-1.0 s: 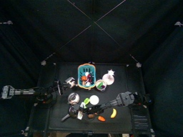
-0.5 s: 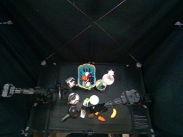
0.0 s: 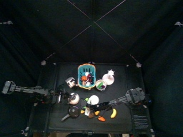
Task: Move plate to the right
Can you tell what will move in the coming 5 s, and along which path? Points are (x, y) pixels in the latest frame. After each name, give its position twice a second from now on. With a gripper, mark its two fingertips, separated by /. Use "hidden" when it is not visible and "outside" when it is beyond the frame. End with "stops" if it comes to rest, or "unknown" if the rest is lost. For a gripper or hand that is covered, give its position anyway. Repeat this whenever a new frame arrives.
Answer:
robot's left gripper: (71, 95)/(71, 98) (71, 98)/(70, 102) (72, 95)/(71, 101) (72, 94)/(72, 100) (72, 94)/(73, 100) (73, 92)/(73, 98) stops
robot's right gripper: (80, 109)/(82, 103) (83, 108)/(84, 102) (86, 105)/(87, 99) (87, 105)/(88, 99) (88, 105)/(90, 99) (93, 104)/(94, 99) (93, 107)/(94, 101) (92, 107)/(93, 102) (93, 105)/(93, 102) (95, 104)/(96, 102) (98, 104)/(98, 101)

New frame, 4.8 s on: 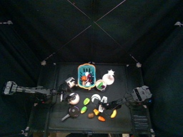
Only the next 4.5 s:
small white plate: (96, 99) (96, 99) (96, 99) (96, 99) (97, 99) (100, 101) (102, 103) stops
robot's right gripper: (98, 104)/(98, 102) (94, 103)/(94, 101) (89, 99)/(90, 97) (89, 100)/(90, 98) (89, 100)/(90, 98) (93, 99)/(94, 97) (97, 100)/(97, 98) (96, 108)/(97, 105) (98, 110)/(99, 104) (100, 107)/(102, 102)

